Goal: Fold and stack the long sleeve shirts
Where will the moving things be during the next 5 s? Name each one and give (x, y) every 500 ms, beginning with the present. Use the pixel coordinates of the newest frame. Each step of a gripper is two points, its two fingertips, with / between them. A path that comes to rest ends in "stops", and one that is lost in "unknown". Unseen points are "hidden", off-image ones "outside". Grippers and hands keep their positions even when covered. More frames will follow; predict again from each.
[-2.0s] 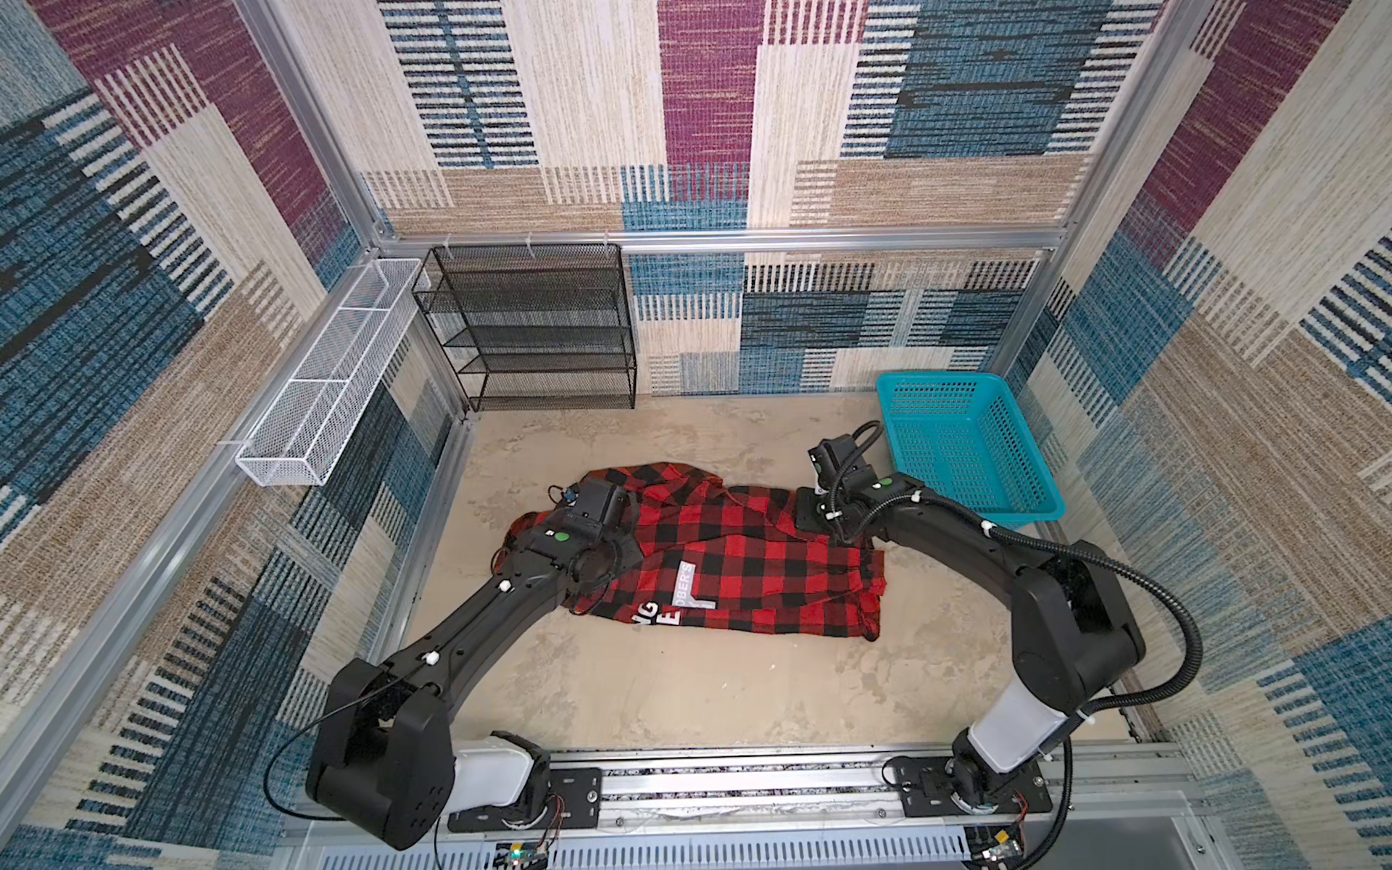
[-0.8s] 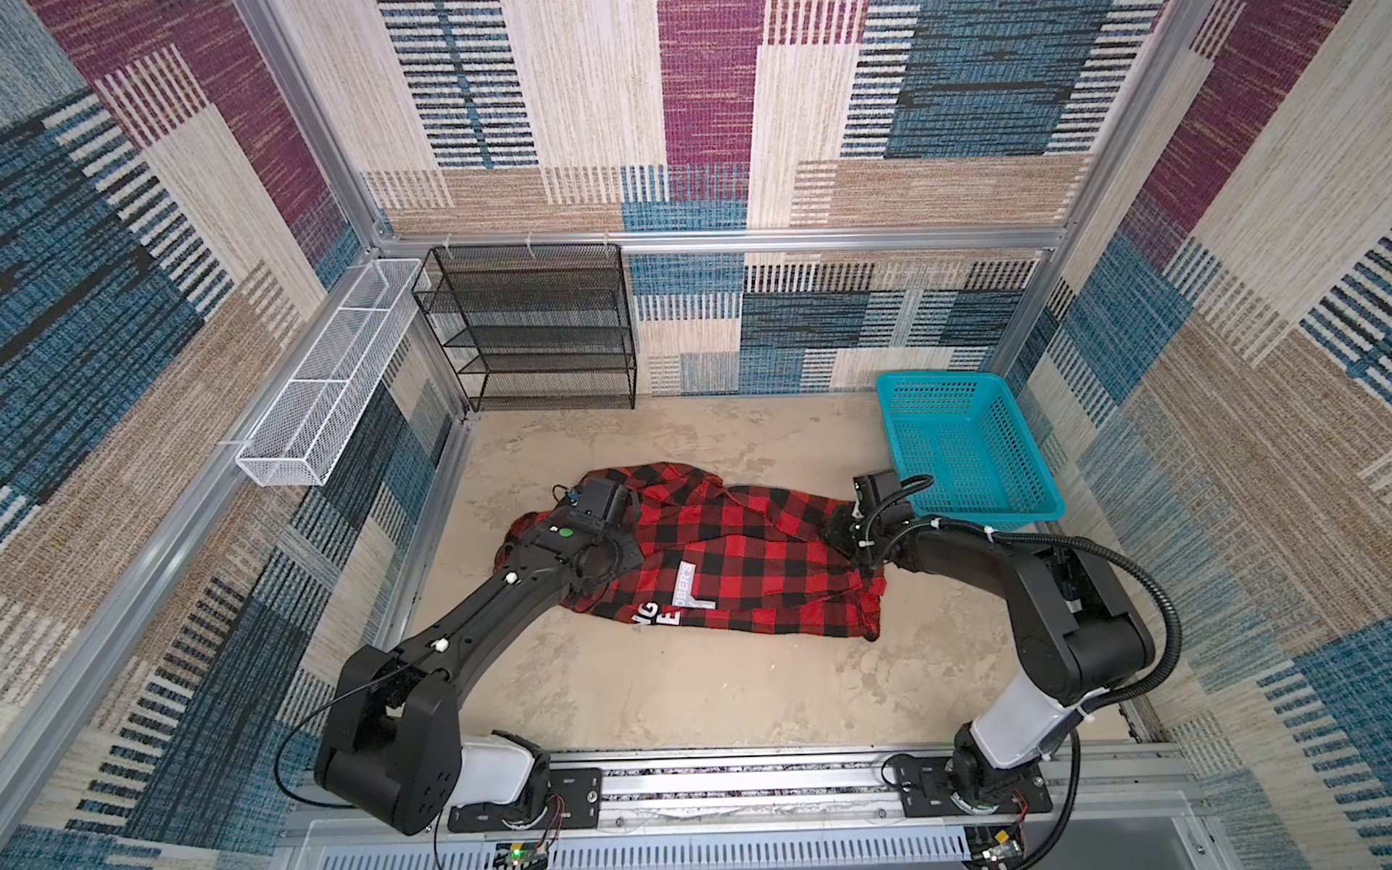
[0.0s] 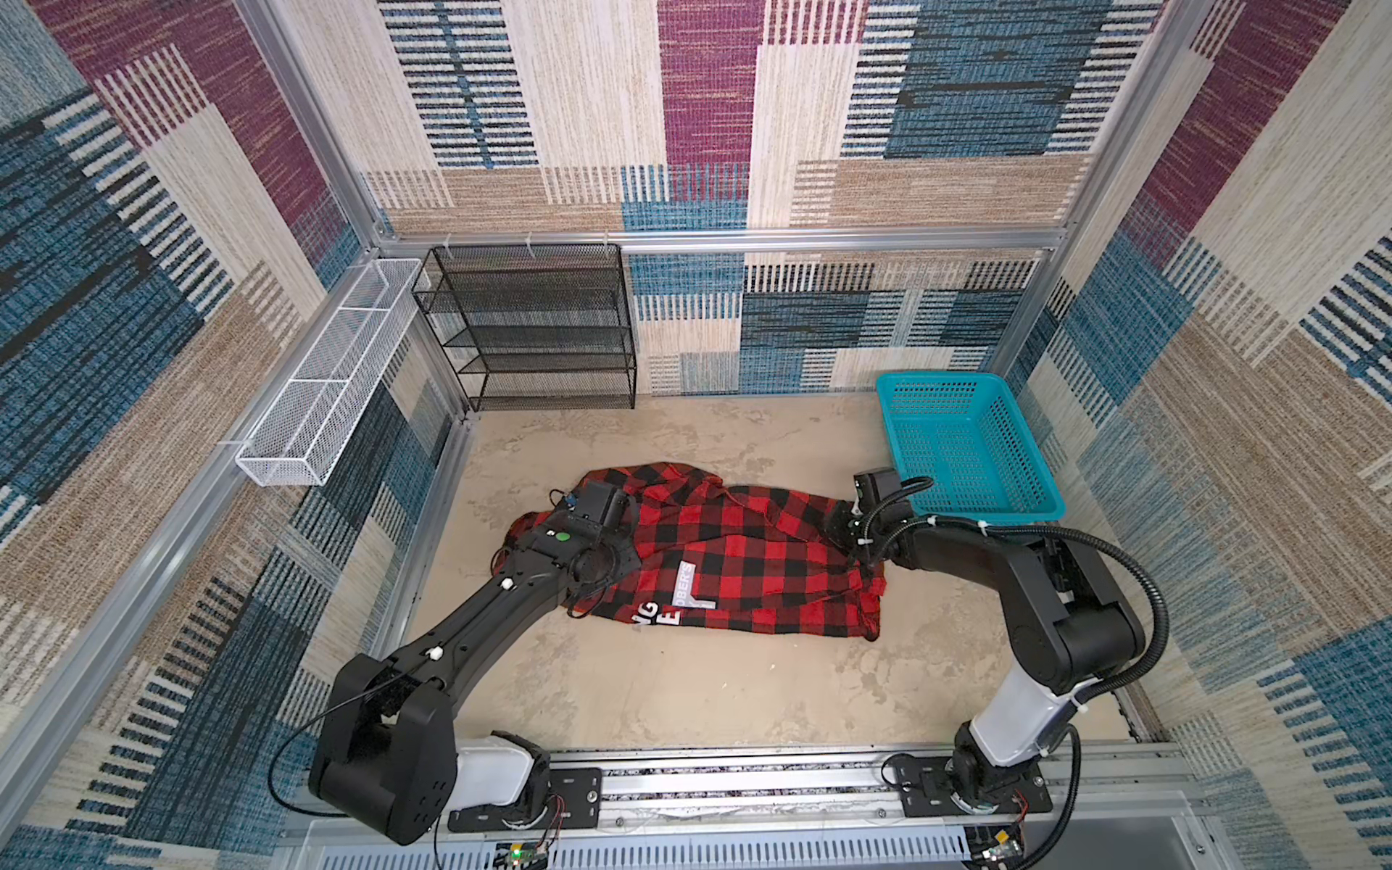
robot's left gripper: (618, 564)/(618, 564) (611, 522)/(621, 516) (631, 497)/(644, 492) (617, 508)/(628, 503) (625, 497)/(639, 490) (672, 469)/(695, 467) (709, 464)/(737, 468) (704, 483)/(722, 488) (689, 451)/(690, 451) (635, 485)/(635, 485) (638, 522)/(639, 522)
robot's right gripper: (819, 530)/(823, 533) (826, 515)/(827, 516) (838, 504)/(839, 504) (865, 536)/(866, 537) (865, 555)/(866, 555) (864, 551)/(865, 551) (859, 554)/(860, 554) (857, 557)/(857, 557) (855, 550)/(856, 550) (846, 531)/(847, 531) (854, 547)/(855, 547)

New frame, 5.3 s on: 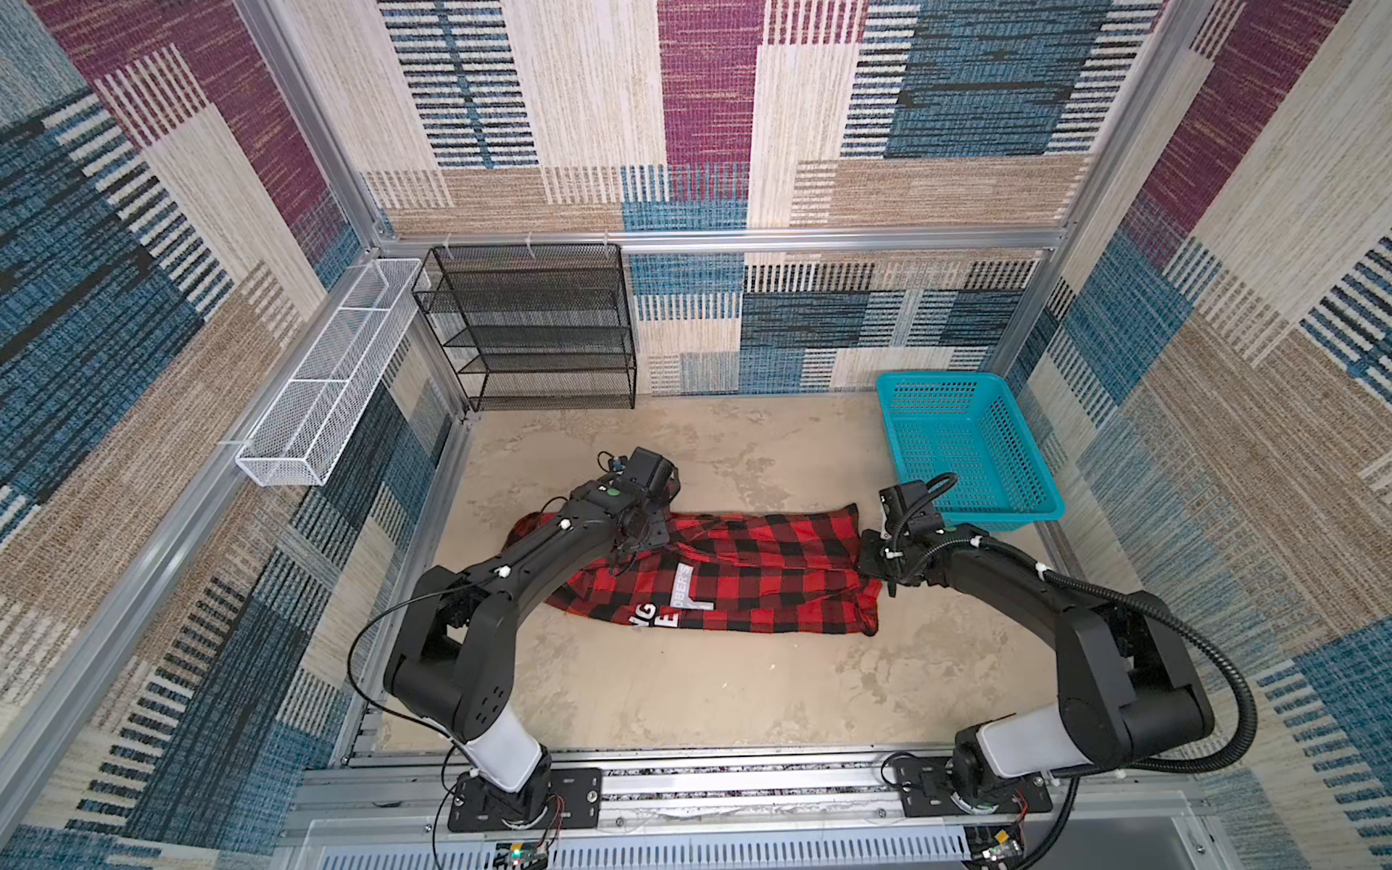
robot's left gripper: (628, 538)/(651, 532) (668, 459)/(694, 458) (660, 477)/(684, 480) (654, 492)/(655, 492) (597, 492)/(597, 492) (589, 532)/(590, 532) (579, 574)/(590, 571) (585, 585)/(593, 581) stops
robot's right gripper: (866, 562)/(867, 562) (871, 576)/(872, 576) (868, 577)/(869, 577) (869, 575)/(870, 576) (865, 572)/(866, 572) (865, 574)/(867, 575) (827, 525)/(847, 530) (674, 494)/(689, 497) (659, 507)/(676, 512) (656, 515)/(673, 520) (647, 509)/(648, 509)

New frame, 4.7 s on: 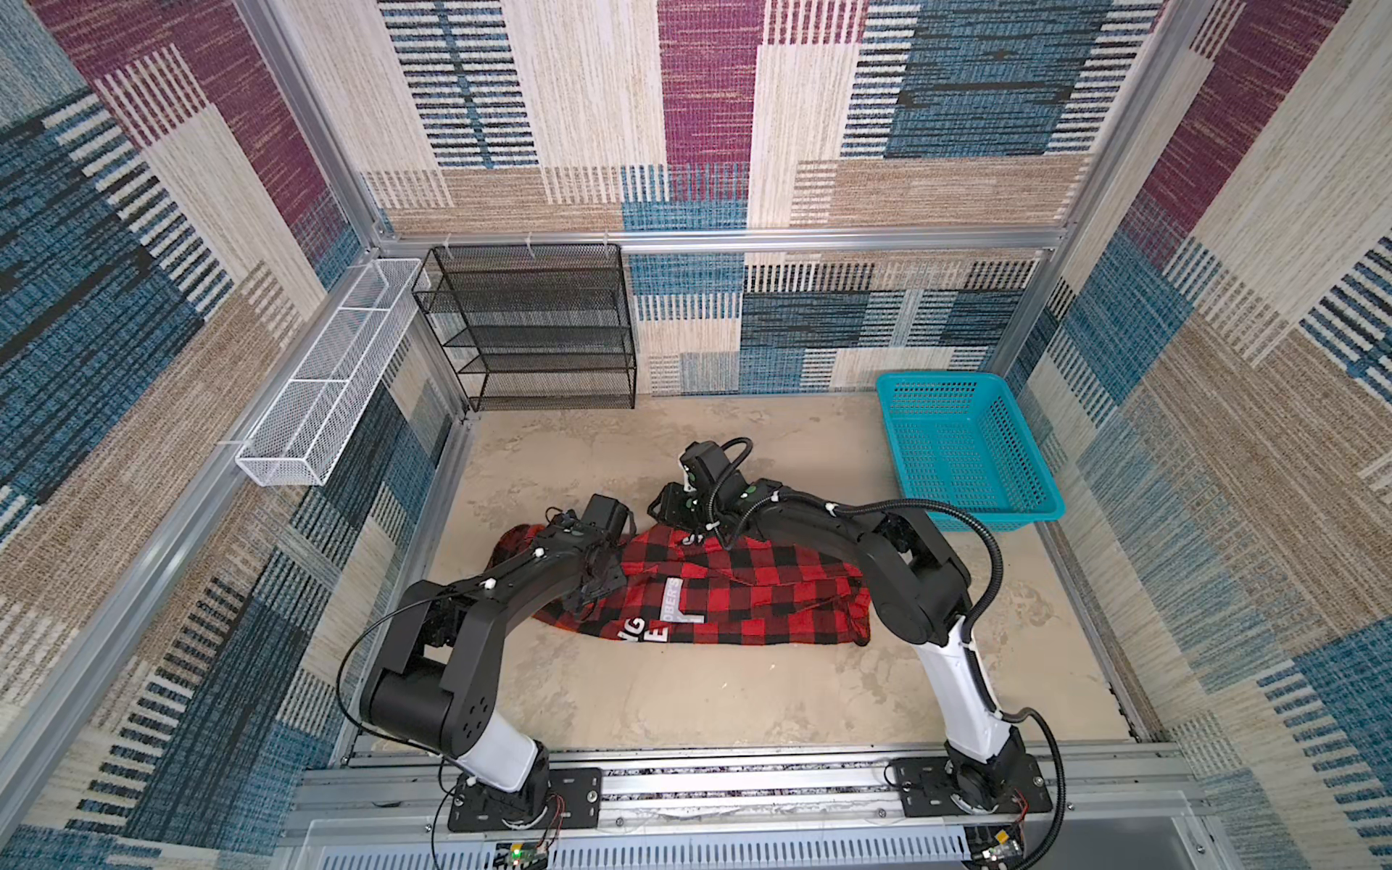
robot's left gripper: (591, 588)/(594, 587) (590, 592)/(593, 591) (590, 591)/(592, 589) (590, 591)/(592, 590) (589, 582)/(591, 581) (585, 573)/(589, 572) (590, 575)/(594, 572) (596, 577)/(600, 575) (579, 575)/(594, 568) (577, 582)/(596, 573) (586, 542)/(586, 541)
robot's right gripper: (648, 510)/(664, 516) (641, 501)/(642, 501) (634, 507)/(635, 507) (645, 529)/(645, 529) (697, 615)/(700, 615) (718, 591)/(740, 595) (753, 519)/(771, 527) (726, 516)/(739, 521) (712, 555)/(731, 560) (698, 574)/(718, 578) (678, 531)/(679, 531)

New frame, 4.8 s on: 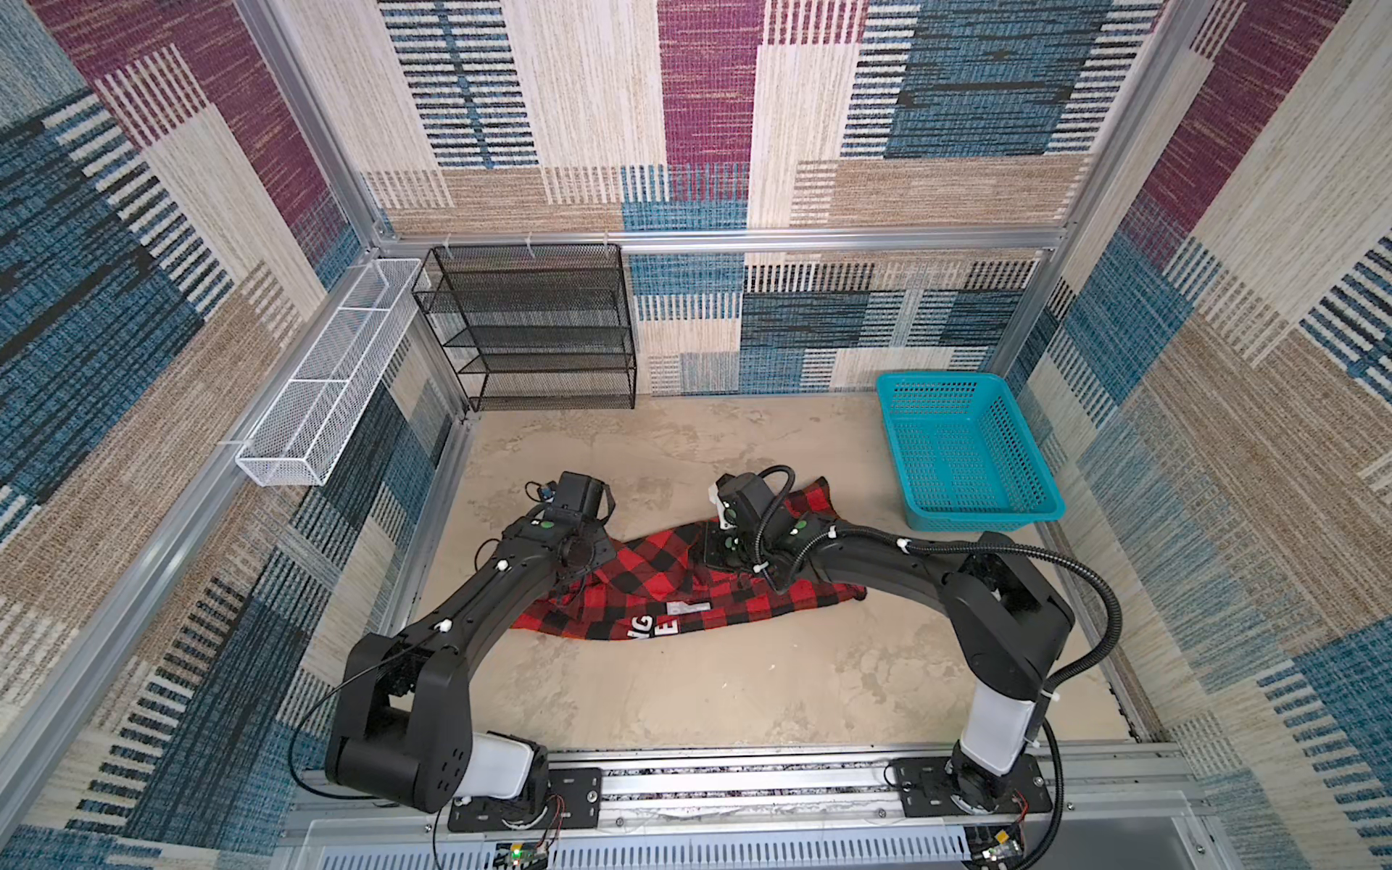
red and black plaid shirt: (685, 572) (682, 565) (675, 554) (669, 550) stops
robot's left gripper: (587, 556)/(588, 555) (580, 532)/(580, 532) (577, 504)/(577, 503) (570, 492)/(570, 492) (572, 487)/(572, 486) (572, 476)/(573, 476) (576, 485)/(576, 484) stops
robot's right gripper: (688, 554)/(691, 555) (679, 494)/(680, 494) (685, 460)/(685, 460) (692, 435)/(712, 438) (753, 488)/(764, 487) (775, 490)/(795, 490) (807, 516)/(828, 521) (804, 514)/(820, 520) (806, 509)/(822, 516) (809, 514)/(822, 519) (817, 496)/(817, 496)

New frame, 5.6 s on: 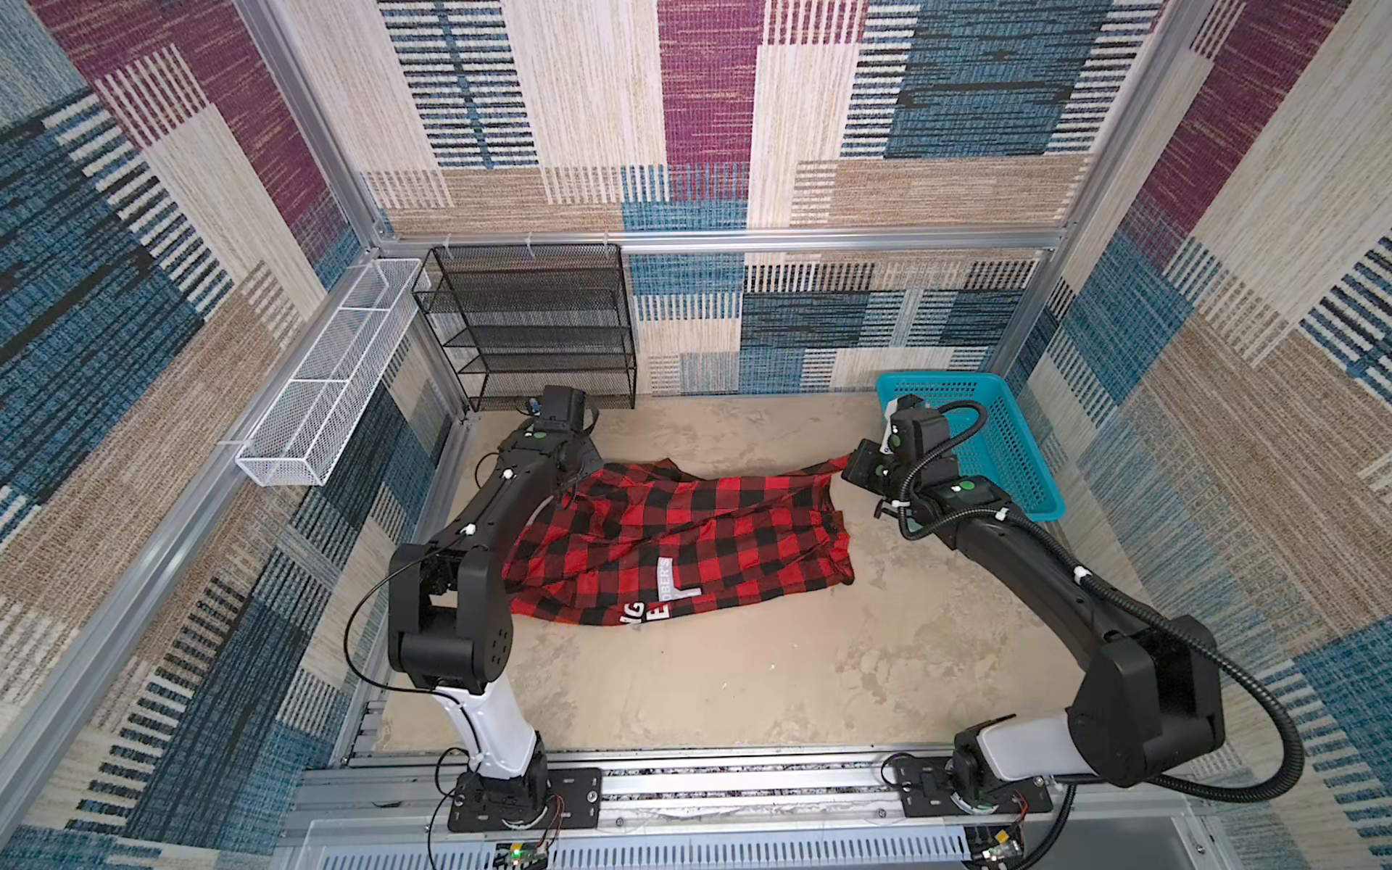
robot's left gripper: (573, 467)/(574, 467) (559, 460)/(559, 459) (559, 461)/(559, 461) (553, 460)/(554, 460) (538, 458)/(539, 458) (532, 464)/(532, 464) (540, 523)/(541, 523) (552, 564)/(554, 563) (527, 554)/(534, 548) (555, 549)/(555, 549) (547, 555)/(547, 555)
robot's right gripper: (851, 457)/(852, 458) (870, 475)/(871, 475) (864, 485)/(865, 485) (845, 451)/(846, 451) (823, 421)/(823, 422) (822, 433)/(823, 433) (829, 484)/(829, 484) (832, 497)/(838, 499) (814, 480)/(829, 483) (765, 480)/(774, 482) (788, 503)/(794, 504)

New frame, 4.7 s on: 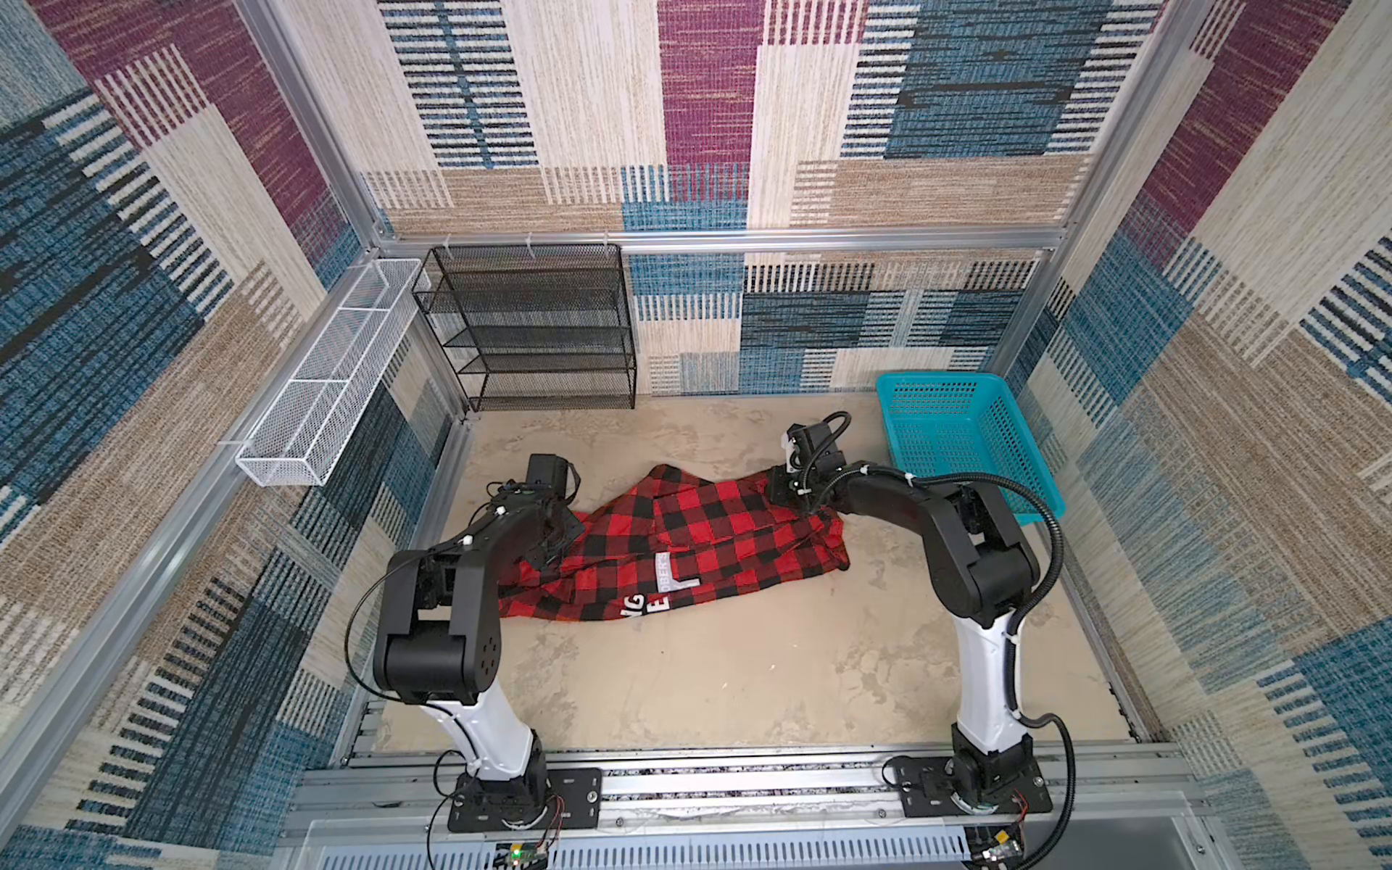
robot's left gripper: (555, 546)/(555, 546) (538, 557)/(538, 557) (551, 516)/(551, 516) (583, 518)/(583, 518) (585, 519)/(585, 519) (669, 527)/(669, 527) (705, 532)/(705, 532) (707, 538)/(707, 538) (713, 542)/(713, 542) (712, 540)/(712, 540) (685, 540)/(685, 540)
robot's right gripper: (765, 490)/(773, 491) (809, 511)/(815, 513) (777, 476)/(793, 479) (721, 469)/(738, 468) (711, 484)/(731, 479) (718, 478)/(720, 478) (709, 479)/(710, 479) (709, 456)/(710, 456) (713, 431)/(713, 431) (723, 448)/(723, 448) (738, 528)/(749, 524)

